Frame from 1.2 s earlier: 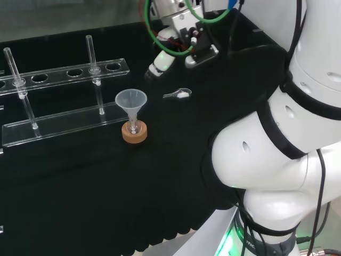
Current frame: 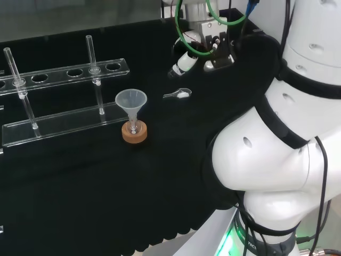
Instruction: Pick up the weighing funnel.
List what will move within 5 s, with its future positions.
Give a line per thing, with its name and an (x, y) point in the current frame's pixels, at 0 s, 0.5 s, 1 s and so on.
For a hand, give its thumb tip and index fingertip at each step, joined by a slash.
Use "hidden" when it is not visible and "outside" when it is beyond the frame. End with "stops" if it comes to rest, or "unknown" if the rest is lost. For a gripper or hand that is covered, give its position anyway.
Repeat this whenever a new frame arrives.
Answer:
white five-fingered robot hand: (170, 75)/(174, 53) (173, 82)/(176, 61) (175, 89)/(178, 70) (177, 97)/(181, 78) (178, 98)/(180, 80) (179, 100)/(180, 82) (180, 101)/(181, 84) (181, 102)/(182, 86) stops

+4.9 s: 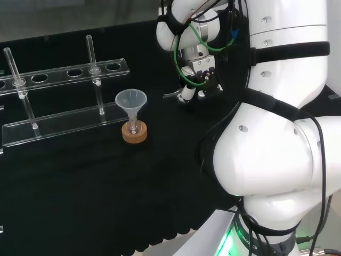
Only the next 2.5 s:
clear glass weighing funnel: (178, 94) (178, 93) (176, 93) (178, 92) (181, 86) (186, 77)
white five-fingered robot hand: (180, 102)/(181, 88) (179, 101)/(181, 88) (177, 100)/(179, 87) (179, 98)/(181, 86) (183, 93)/(185, 80) (189, 84)/(190, 72)

